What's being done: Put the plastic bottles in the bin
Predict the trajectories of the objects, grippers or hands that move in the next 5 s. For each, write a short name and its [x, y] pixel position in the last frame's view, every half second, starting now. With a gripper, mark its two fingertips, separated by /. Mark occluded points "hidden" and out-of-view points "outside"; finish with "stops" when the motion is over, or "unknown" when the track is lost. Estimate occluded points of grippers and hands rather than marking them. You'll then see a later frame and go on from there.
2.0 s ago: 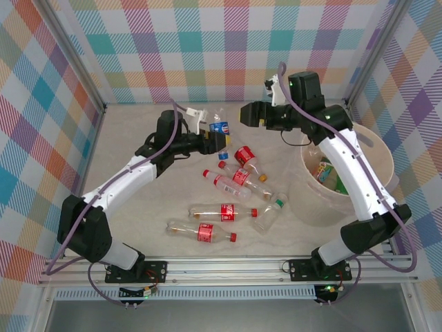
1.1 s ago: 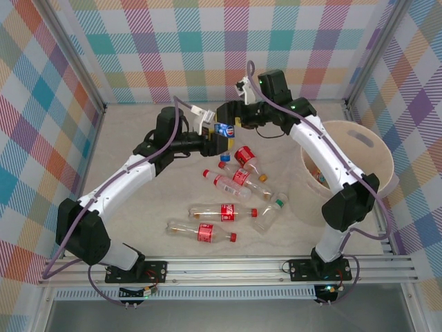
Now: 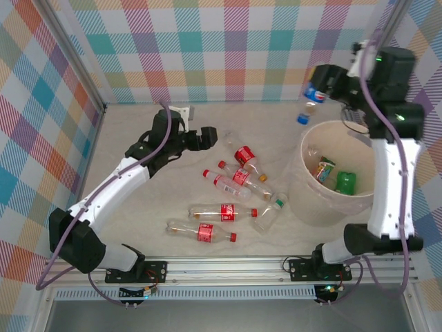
Pepsi bottle with blue cap: [314, 94] [347, 142] [331, 172] [327, 175] stops
robot's left gripper: [191, 133]/[214, 133] [184, 147]/[205, 139] [184, 151]/[205, 143] [185, 152]/[206, 143] [185, 153]/[206, 145] [185, 155]/[207, 146] [183, 159]/[206, 150] [163, 213]/[181, 193] [172, 234]/[184, 214] [179, 237]/[189, 219] [180, 237]/[187, 222]
robot's right gripper: [311, 74]/[325, 79] [341, 121]/[359, 126] [325, 157]/[340, 161] [319, 156]/[341, 164] [322, 147]/[345, 156] [324, 140]/[349, 148] [321, 131]/[344, 138] [315, 122]/[336, 128] [310, 127]/[330, 133] stops

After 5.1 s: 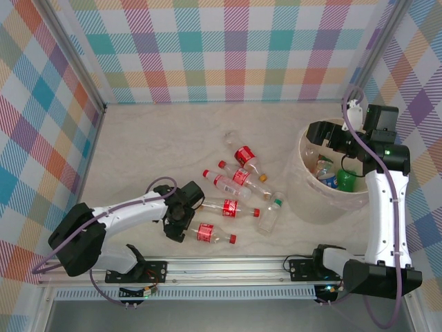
Coca-Cola bottle with red cap: [201, 232] [198, 228] [192, 210] [204, 173] [224, 147] [231, 145] [238, 144] [242, 144] [247, 143] [298, 106] [337, 111]
robot's left gripper: [180, 236]/[187, 222] [178, 231]/[184, 218] [164, 212]/[170, 199] [191, 155]/[198, 144] [223, 123]/[230, 116] [229, 123]/[235, 125] [244, 125]/[248, 130] [250, 126]/[254, 132] [246, 121]/[258, 134] [222, 129]/[238, 135] [195, 177]/[210, 162]
robot's right gripper: [310, 130]/[331, 135] [310, 130]/[331, 135] [310, 130]/[331, 135] [309, 123]/[329, 128] [280, 120]/[296, 122] [258, 114]/[272, 118] [244, 117]/[257, 120] [241, 118]/[253, 120] [244, 115]/[253, 116] [292, 76]/[304, 79] [360, 70]/[375, 77]

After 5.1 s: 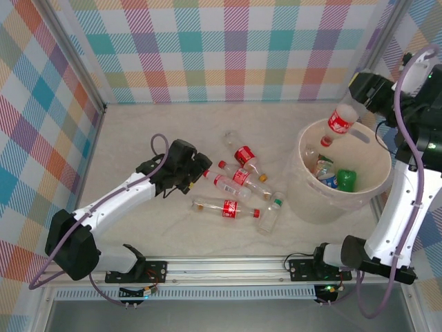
Coca-Cola bottle with red cap: [345, 114] [324, 156] [320, 166] [321, 168] [325, 171] stops
Coca-Cola bottle with red cap: [224, 207] [224, 207] [224, 207] [224, 207] [224, 207] [224, 207] [224, 207] [224, 207] [209, 196] [204, 178] [214, 166]
robot's left gripper: [193, 182]/[208, 166] [193, 190]/[206, 173] [192, 191]/[203, 173] [191, 207]/[199, 188] [200, 219]/[206, 197] [206, 217]/[211, 198] [205, 214]/[209, 199] [205, 210]/[207, 198] [186, 195]/[189, 184] [185, 160]/[194, 154] [216, 144]/[224, 148]
robot's right gripper: [356, 79]/[371, 86] [328, 128]/[339, 136] [322, 140]/[333, 146] [319, 137]/[337, 148] [327, 127]/[347, 137] [327, 129]/[347, 139] [326, 130]/[346, 141] [326, 130]/[346, 141] [326, 130]/[345, 140] [319, 130]/[336, 138] [282, 128]/[295, 127]

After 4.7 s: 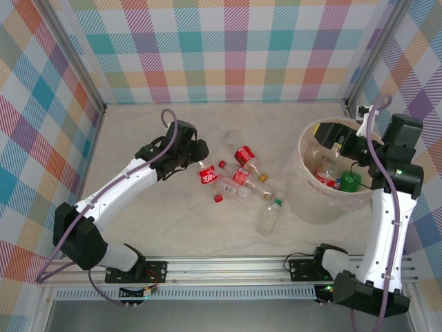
Coca-Cola bottle with red cap: [205, 170] [221, 164] [230, 157] [238, 150] [244, 141] [250, 133] [265, 128] [301, 127] [320, 136] [316, 149] [314, 157]
robot's left gripper: [193, 152]/[203, 149] [222, 143]/[229, 149] [233, 133]/[237, 140] [239, 132]/[242, 138] [239, 132]/[243, 138] [238, 129]/[245, 145] [228, 122]/[239, 137] [261, 112]/[277, 117] [280, 138]/[298, 139] [283, 139]/[300, 140] [285, 140]/[302, 141]
robot's right gripper: [315, 129]/[330, 135] [269, 128]/[281, 127] [237, 129]/[248, 127] [232, 130]/[240, 128] [233, 130]/[239, 128] [236, 125]/[243, 123] [274, 89]/[285, 86] [336, 79]/[354, 77] [316, 115]/[331, 116] [308, 143]/[324, 146] [320, 120]/[337, 122]

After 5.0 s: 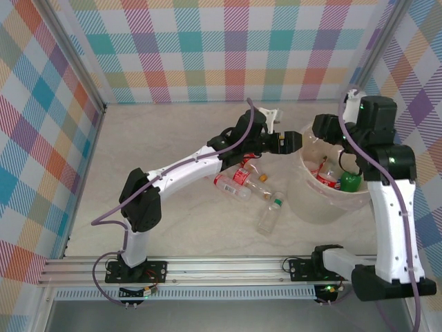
Coca-Cola bottle with red cap: [329, 174] hidden [345, 184] [345, 184] [345, 184] [345, 184] [345, 184] [346, 184] [352, 182] stops
pale-labelled bottle with red cap: [228, 185] [228, 185] [228, 185] [228, 185] [228, 185] [228, 185] [227, 187] [227, 187] [228, 171] [236, 162] [241, 161]
robot's left gripper: [285, 140]/[302, 141] [285, 141]/[302, 141] [285, 140]/[302, 141] [276, 135]/[296, 135] [213, 147]/[231, 133] [208, 187]/[220, 168] [213, 192]/[221, 176] [211, 186]/[215, 179] [213, 162]/[219, 158] [236, 141]/[242, 143] [244, 144]/[248, 149]
robot's right gripper: [319, 120]/[334, 123] [314, 136]/[324, 138] [321, 129]/[332, 132] [335, 134]/[349, 137] [325, 131]/[346, 137] [325, 135]/[346, 141] [325, 137]/[347, 144] [325, 137]/[346, 144] [315, 135]/[335, 140] [284, 123]/[296, 126] [246, 127]/[255, 129]

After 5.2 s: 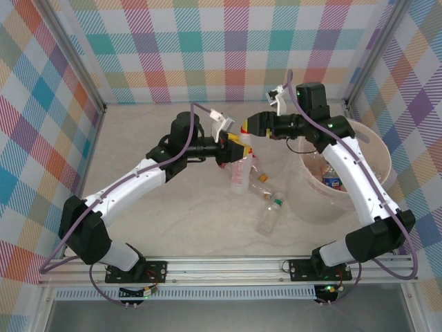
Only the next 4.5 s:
pale-labelled bottle with red cap: [242, 161] [244, 162] [272, 138] [321, 104] [351, 121] [337, 143] [334, 142] [344, 146] [337, 157] [330, 159]
robot's left gripper: [245, 143]/[249, 148] [249, 142]/[252, 146] [245, 132]/[256, 142] [237, 134]/[251, 138] [242, 171]/[262, 173] [249, 188]/[269, 193] stops
robot's right gripper: [243, 127]/[252, 129] [243, 129]/[247, 129] [252, 118]/[257, 118] [344, 65]/[353, 66] [356, 96]/[366, 96] [341, 115]/[351, 115] [345, 122]/[354, 123] [356, 116]/[365, 117] [346, 132]/[355, 134] [344, 126]/[352, 128]

